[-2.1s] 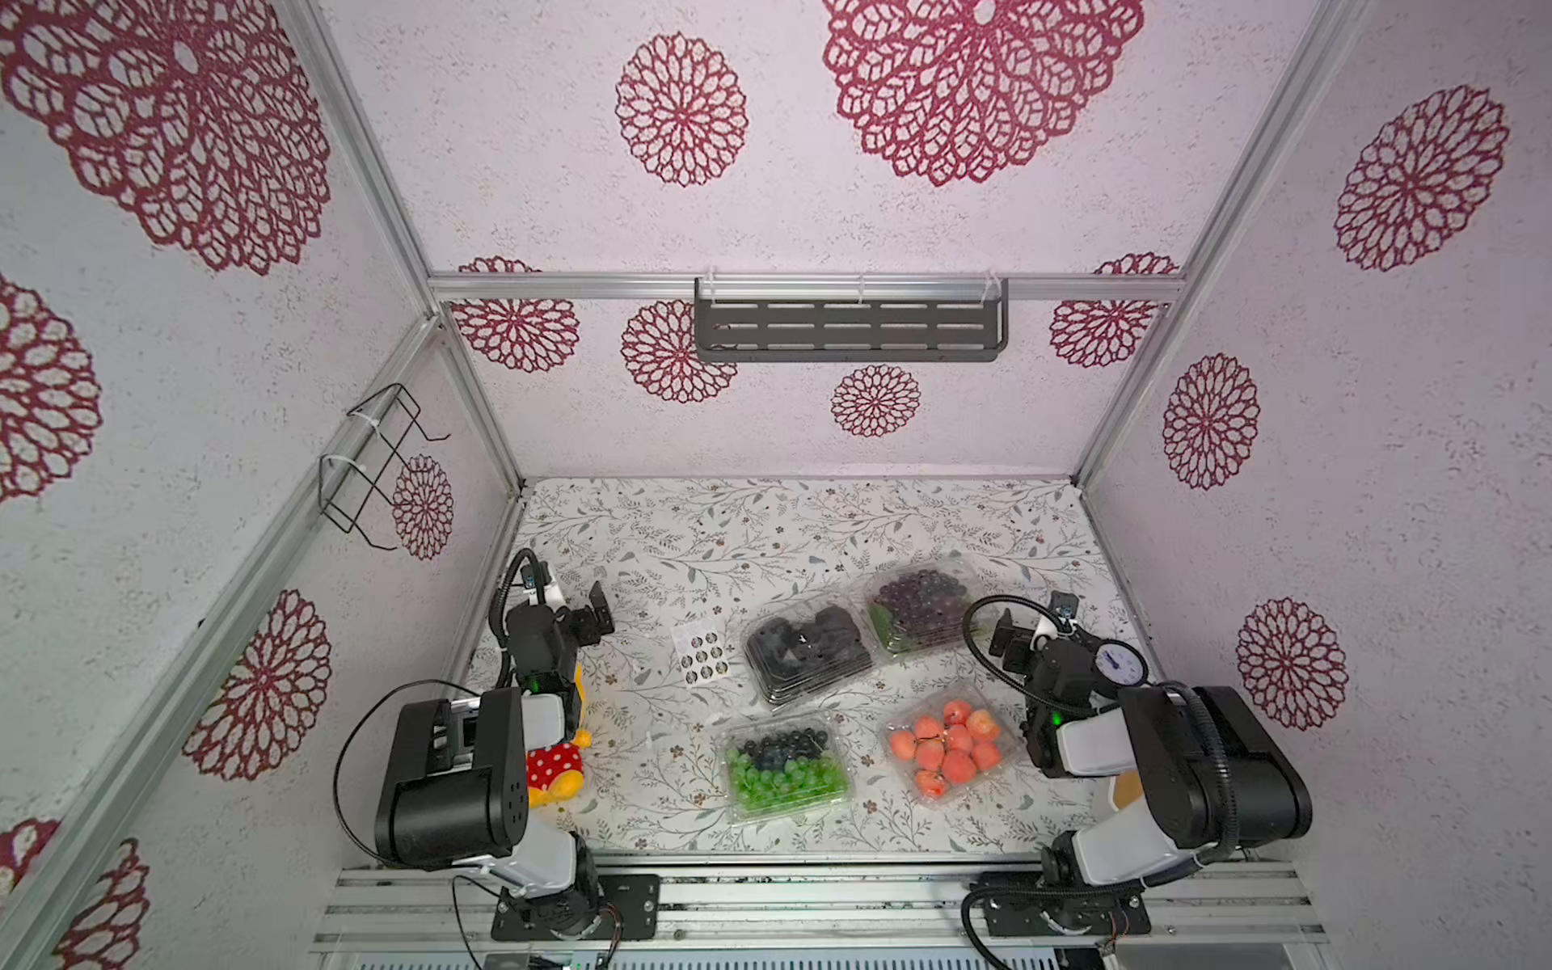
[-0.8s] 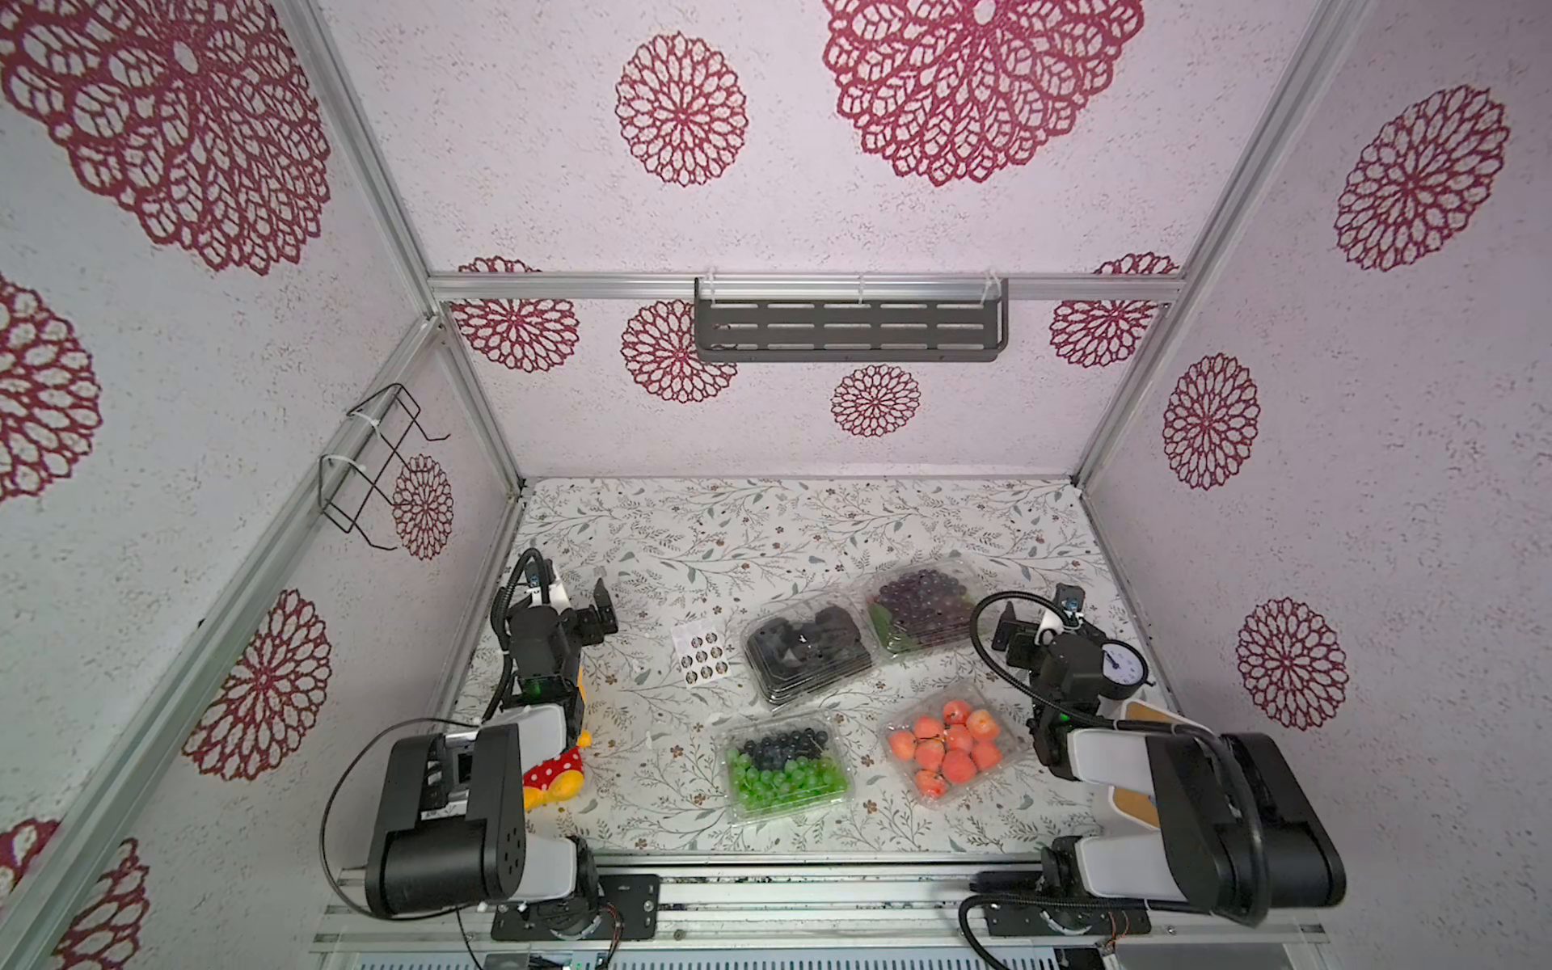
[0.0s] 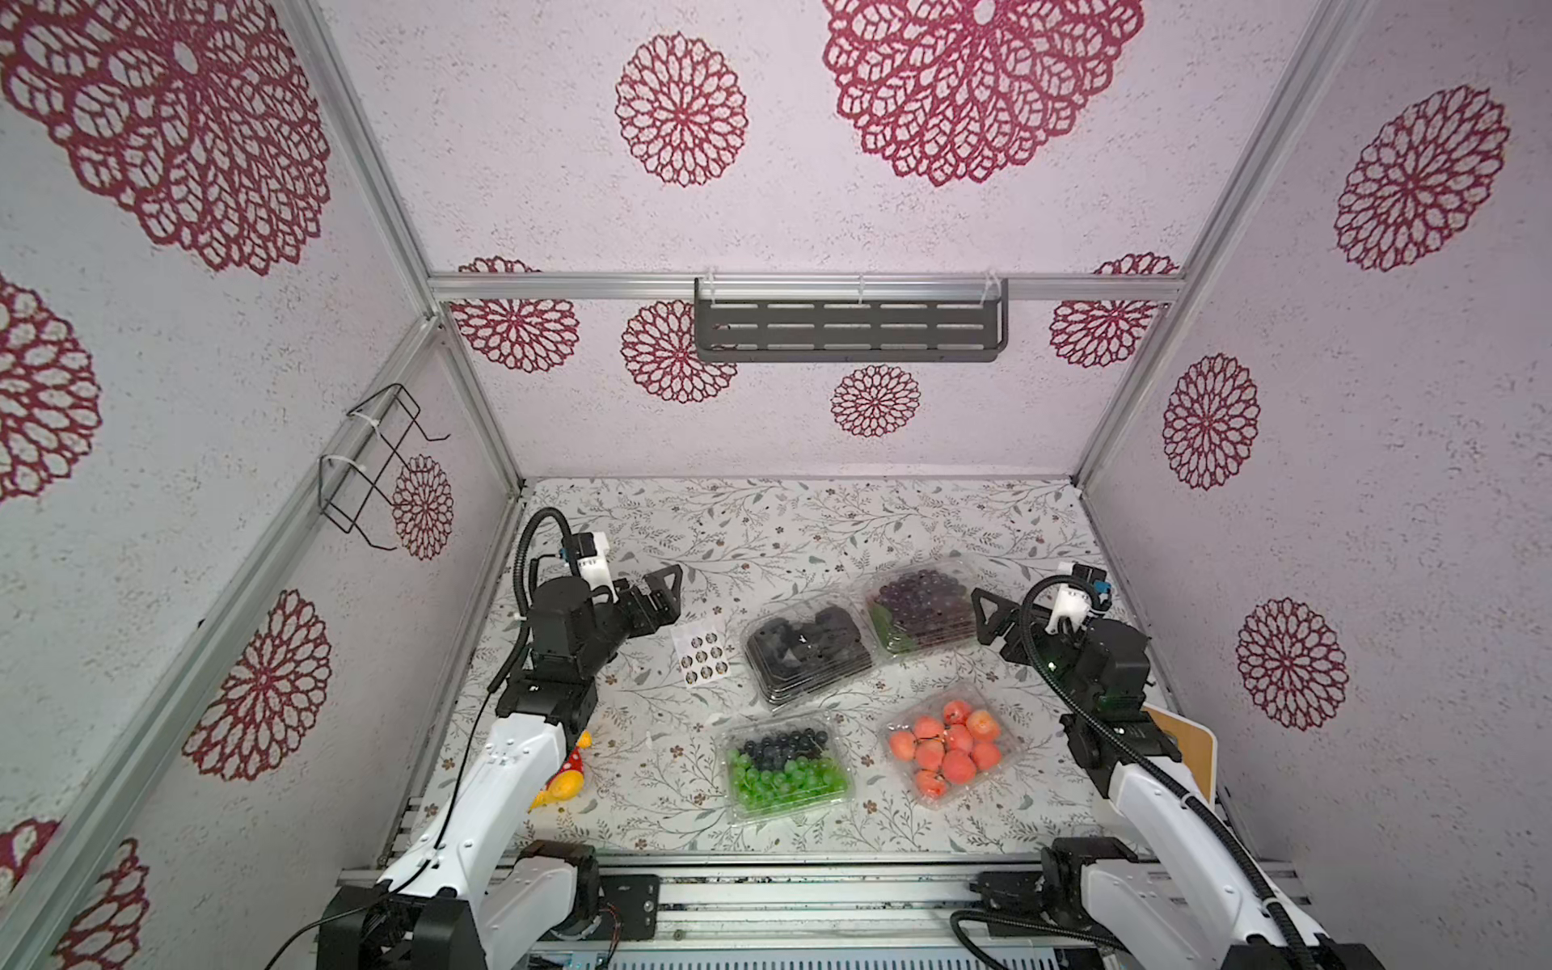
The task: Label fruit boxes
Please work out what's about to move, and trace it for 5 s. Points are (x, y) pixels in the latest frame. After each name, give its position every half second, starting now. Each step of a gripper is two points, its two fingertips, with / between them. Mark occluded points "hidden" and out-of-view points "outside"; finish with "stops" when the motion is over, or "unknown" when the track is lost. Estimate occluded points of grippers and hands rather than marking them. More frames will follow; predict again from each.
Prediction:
robot's left gripper: (627, 583)/(677, 569) (659, 661)/(709, 644) (664, 664)/(718, 649) (652, 663)/(695, 652) (636, 675)/(689, 658) (649, 678)/(704, 659) (650, 676)/(698, 657) (653, 661)/(694, 643) (644, 691)/(700, 671) stops

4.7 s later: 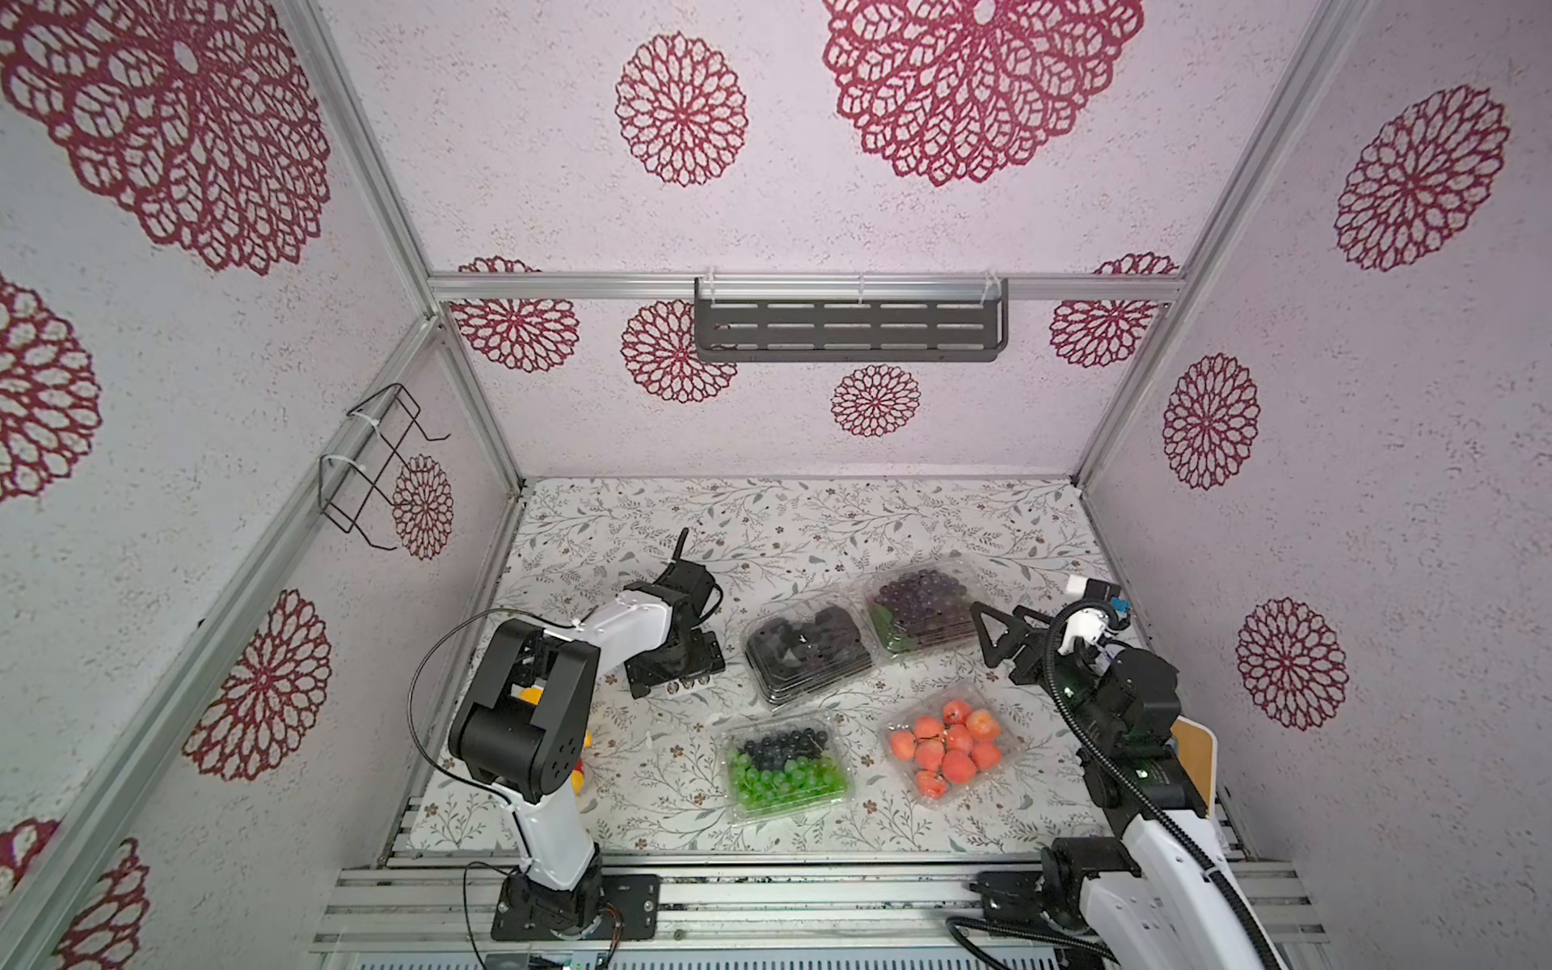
white sticker sheet: (686, 660) (677, 657) (672, 655) hidden hidden hidden (759, 589) (764, 593) (772, 598) (799, 642) (807, 654)
robot's left gripper: (648, 690)/(705, 672) (655, 689)/(705, 671) (662, 681)/(690, 671) (678, 648)/(687, 643) (683, 647)/(684, 646) (664, 603)/(666, 602) (735, 598)/(736, 598) (748, 603)/(749, 603) (729, 604)/(761, 610) (757, 581)/(792, 627) (809, 629)/(812, 662)
robot's right gripper: (974, 606)/(1013, 609) (977, 606)/(1017, 607) (972, 611)/(1008, 611) (818, 637)/(853, 618) (758, 610)/(793, 588) (788, 590)/(822, 573) (801, 597)/(810, 575) (788, 580)/(789, 569) (784, 582)/(784, 582) (826, 628)/(826, 628) (833, 643)/(832, 642)

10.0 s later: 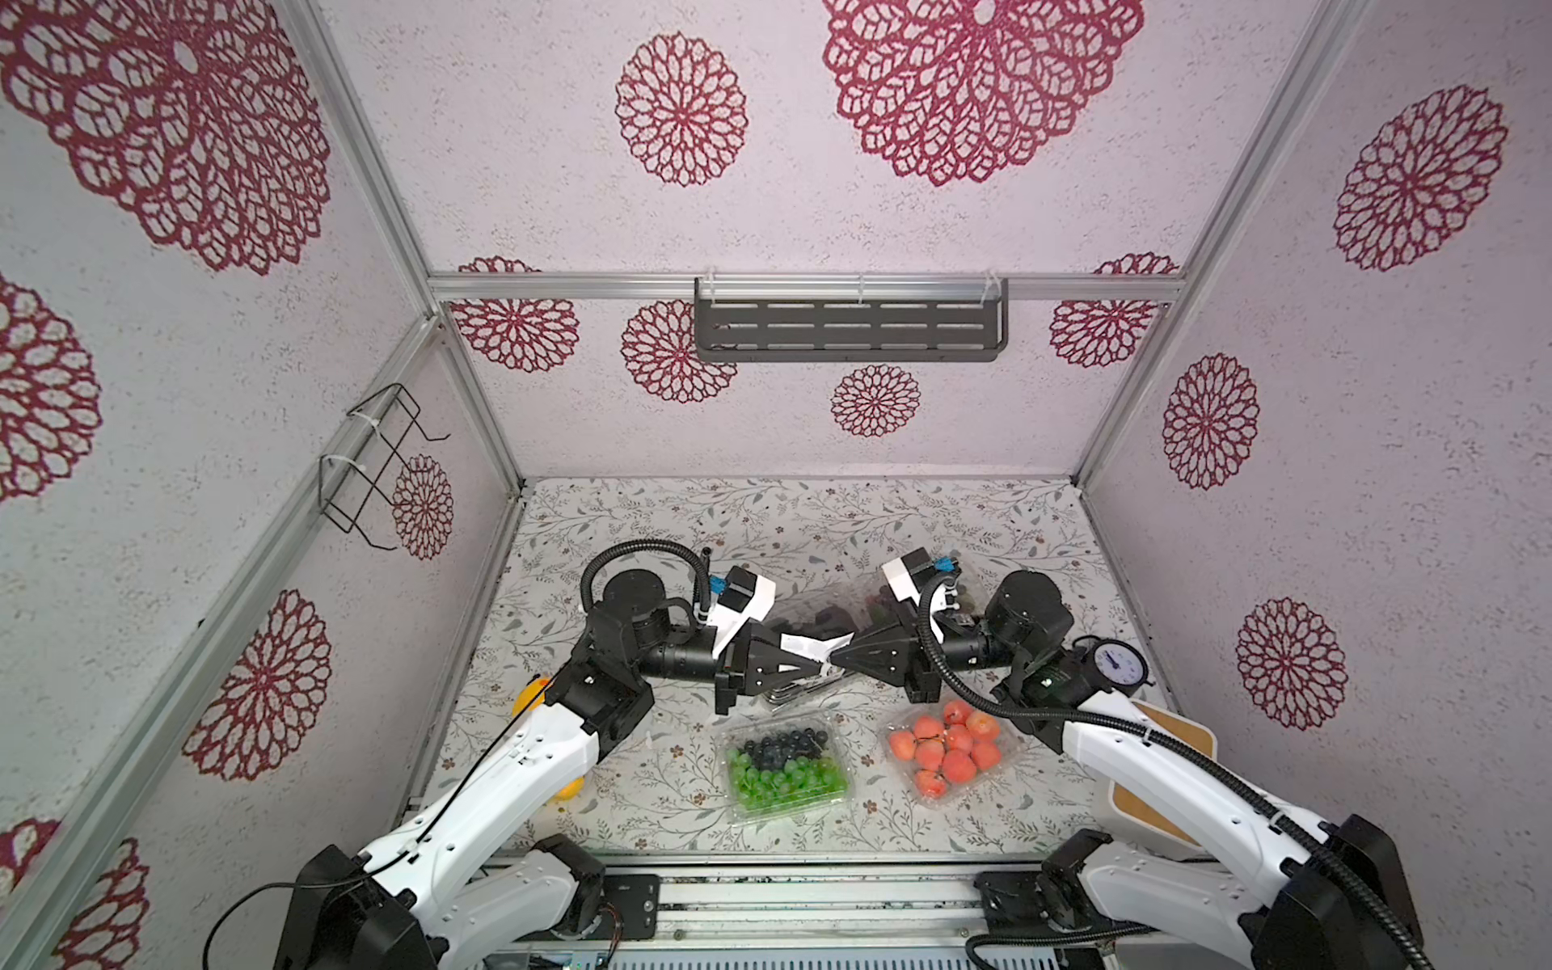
white sticker sheet: (810, 664) (815, 674) (816, 679) (817, 681) (817, 681) (814, 681) (812, 682) (818, 684) stops
robot's right gripper: (830, 658)/(830, 657) (833, 663)/(832, 662) (831, 663)/(830, 659) (837, 668)/(833, 652) (835, 676)/(830, 660) (833, 674)/(829, 661) (834, 674)/(831, 665) (837, 677)/(834, 667) (844, 687)/(843, 686) stops

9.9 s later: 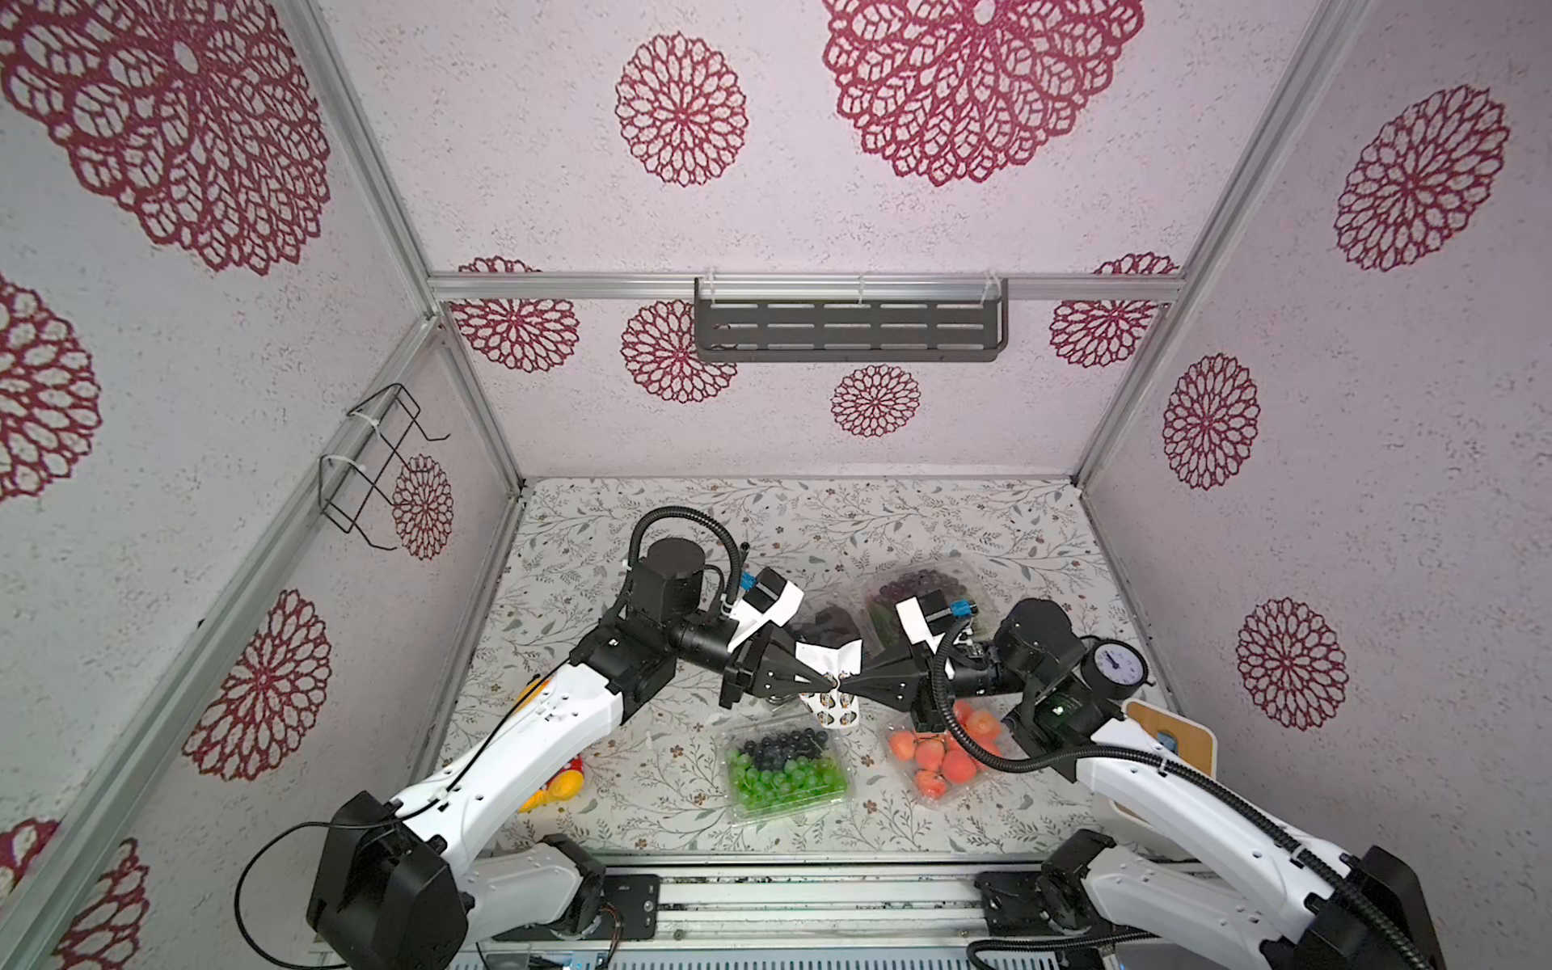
white sticker sheet: (829, 684) (828, 676) (826, 670) (824, 666) (820, 662) (819, 658) (818, 653) (816, 643) (814, 632) (812, 622) (808, 616)
robot's left gripper: (829, 683)/(828, 685) (826, 673)/(825, 675) (828, 670)/(828, 672) (828, 670)/(827, 671) (826, 667)/(826, 668) (828, 665)/(828, 666) (830, 662)/(829, 663) (830, 649)/(827, 665) (824, 636)/(825, 665) (825, 628)/(828, 648) (823, 622)/(827, 637)
robot's right gripper: (838, 686)/(837, 685) (835, 674)/(834, 673) (835, 672)/(835, 671) (831, 669)/(831, 668) (831, 661)/(831, 660) (831, 654)/(831, 653) (829, 653)/(829, 652) (828, 645)/(828, 644) (824, 634)/(824, 634) stops

